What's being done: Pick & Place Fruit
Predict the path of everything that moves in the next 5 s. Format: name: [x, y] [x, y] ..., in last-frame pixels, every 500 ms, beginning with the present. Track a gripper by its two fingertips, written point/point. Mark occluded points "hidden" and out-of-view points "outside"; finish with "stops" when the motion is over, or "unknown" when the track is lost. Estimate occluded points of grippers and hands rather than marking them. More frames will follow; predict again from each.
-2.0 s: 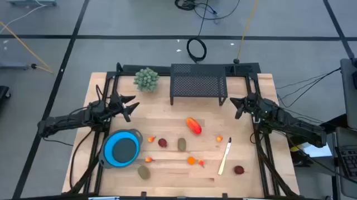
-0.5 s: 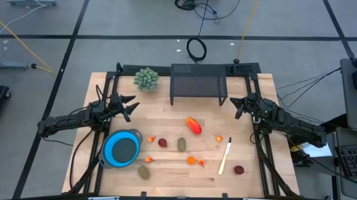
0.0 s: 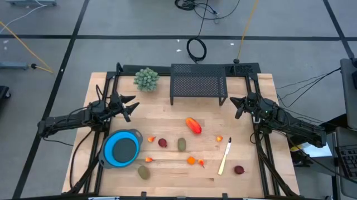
robot's left gripper: [136, 97]/[140, 103] [136, 97]/[140, 103] [136, 97]/[136, 104] [146, 103]/[147, 111] [127, 113]/[130, 120] [125, 113]/[128, 120] [122, 109]/[129, 119] [120, 111]/[125, 121] [120, 118]/[122, 129] [123, 125]/[123, 136] [124, 130]/[124, 137]

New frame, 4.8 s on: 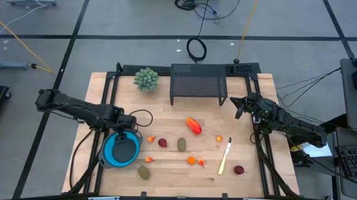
blue and gray colander: [122, 148] [123, 150] [128, 148] [135, 144] [159, 137] [164, 133] [172, 93] [180, 60] [191, 59] [187, 64] [182, 69]
robot's left gripper: [122, 128]/[123, 137] [126, 134]/[126, 135] [127, 133]/[127, 133] [132, 129]/[132, 129] [159, 121]/[159, 121] [160, 107]/[160, 107] [160, 70]/[160, 70] [171, 61]/[171, 61] [175, 59]/[175, 59] [174, 63]/[174, 63] [170, 67]/[170, 67]

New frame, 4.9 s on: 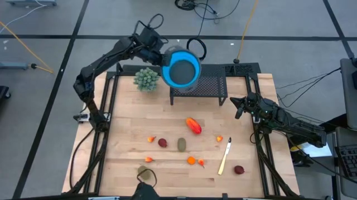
blue and gray colander: [181, 69] [183, 71] [184, 73] [185, 74] stops
robot's left gripper: [168, 64]/[168, 64] [170, 67]/[170, 67] [170, 66]/[170, 66] [172, 69]/[172, 69] [173, 70]/[173, 70] [173, 70]/[174, 70] [172, 67]/[176, 68] [164, 63]/[170, 63] [142, 67]/[149, 70] [142, 74]/[144, 76] [149, 74]/[149, 75]

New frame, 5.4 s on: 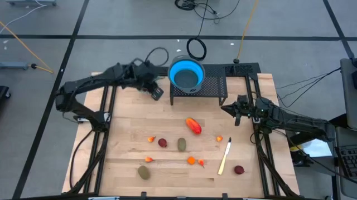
robot's left gripper: [158, 86]/[158, 86] [154, 95]/[154, 95] [146, 103]/[146, 103] [142, 106]/[142, 106] [141, 106]/[141, 106] [135, 111]/[135, 111] [134, 114]/[134, 114] stops
robot's right gripper: [221, 107]/[221, 107] [214, 112]/[214, 112] [204, 117]/[204, 117] [197, 129]/[197, 129] [195, 124]/[196, 122] [195, 126]/[197, 119] [194, 126]/[196, 119] [193, 126]/[197, 119] [194, 127]/[200, 116] stops

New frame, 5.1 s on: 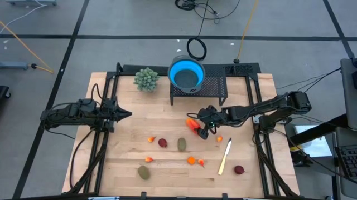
red-orange mango: [194, 126] [193, 125] [192, 126] [191, 126] [190, 127] [193, 109] [196, 90] [199, 72] [199, 53] [188, 60] [186, 68]
robot's right gripper: [194, 129]/[199, 117] [191, 130]/[196, 118] [191, 131]/[196, 120] [192, 131]/[195, 123] [190, 132]/[192, 125] [187, 120]/[186, 113] [187, 105]/[189, 95] [197, 74]/[205, 67] [195, 57]/[204, 52] [184, 65]/[191, 59] [183, 74]/[190, 68]

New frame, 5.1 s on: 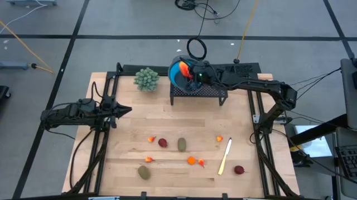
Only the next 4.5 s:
red-orange mango: [186, 71] [185, 73] [184, 76] stops
robot's right gripper: [184, 76]/[191, 70] [183, 79]/[189, 73] [183, 79]/[190, 72] [186, 76]/[190, 71] [186, 85]/[186, 84] [189, 115]/[189, 115] [210, 137]/[210, 137] [212, 141]/[212, 141] [215, 143]/[215, 143] [222, 145]/[222, 145]

